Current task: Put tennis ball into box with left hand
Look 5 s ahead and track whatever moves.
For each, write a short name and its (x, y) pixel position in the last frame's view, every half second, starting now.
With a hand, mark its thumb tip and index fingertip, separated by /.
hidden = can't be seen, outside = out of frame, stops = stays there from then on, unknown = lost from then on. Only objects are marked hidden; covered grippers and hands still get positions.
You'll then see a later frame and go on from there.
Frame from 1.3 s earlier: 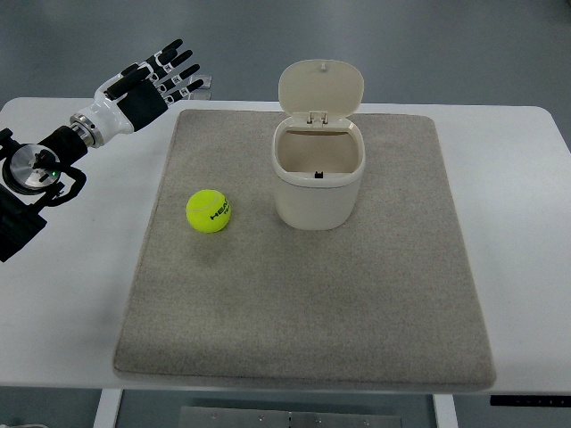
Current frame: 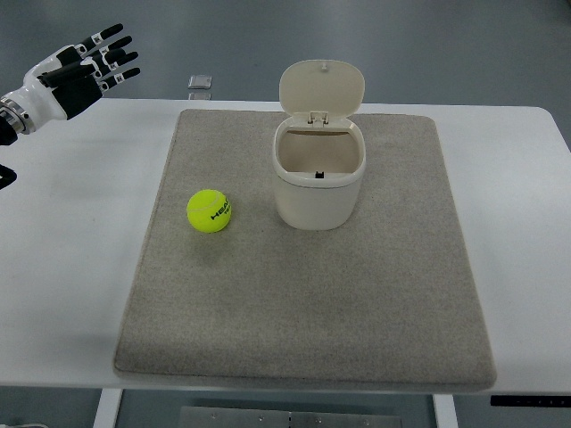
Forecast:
yellow tennis ball: (209, 211) (209, 211) (209, 211) (209, 211) (213, 205) (237, 170) (260, 135) (290, 130) (317, 141) (334, 166) (327, 173)
black and white robot hand: (123, 53)/(121, 26) (154, 113)/(165, 53) (177, 186)/(214, 121) (190, 218)/(236, 163) (203, 230)/(251, 186) (226, 196)/(272, 157) (249, 163)/(292, 127) (278, 156)/(322, 125) (296, 157)/(347, 125) (292, 160)/(360, 115) (259, 158)/(328, 97)

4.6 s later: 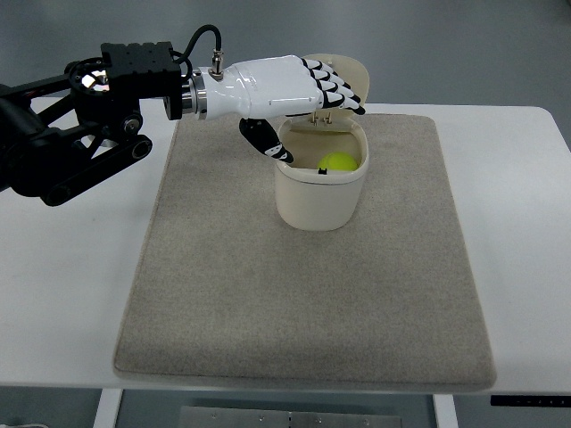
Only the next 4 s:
yellow tennis ball: (337, 171) (324, 174) (316, 176) stops
black and white robot hand: (292, 160)/(363, 112) (250, 158)/(319, 93) (209, 126)/(255, 50) (179, 75)/(189, 10) (165, 68)/(169, 32) (151, 63)/(155, 44) (136, 63)/(142, 49) (129, 65)/(135, 51) (129, 64)/(135, 50)

